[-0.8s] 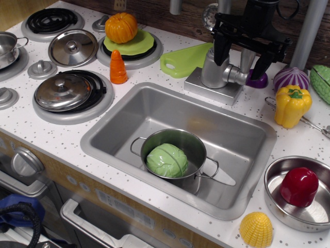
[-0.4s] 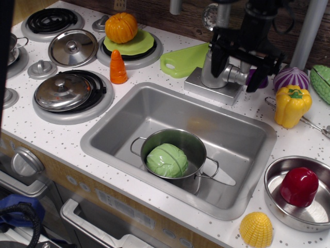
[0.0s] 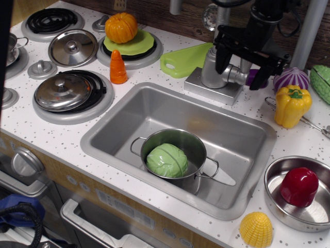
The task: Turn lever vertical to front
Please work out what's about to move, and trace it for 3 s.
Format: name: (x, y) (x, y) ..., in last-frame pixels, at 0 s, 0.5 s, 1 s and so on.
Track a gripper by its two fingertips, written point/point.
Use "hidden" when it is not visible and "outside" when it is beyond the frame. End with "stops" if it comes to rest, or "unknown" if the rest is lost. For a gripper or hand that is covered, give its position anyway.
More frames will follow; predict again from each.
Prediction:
silver faucet lever: (244, 64) (244, 65) (243, 67) (242, 69) (240, 75) (238, 81) (237, 82)
black robot gripper: (220, 73)/(253, 89) (229, 55)/(262, 71) (231, 58)/(258, 70) (233, 61)/(254, 69) (231, 73)/(248, 78) (227, 86)/(243, 91) (226, 90)/(242, 95)

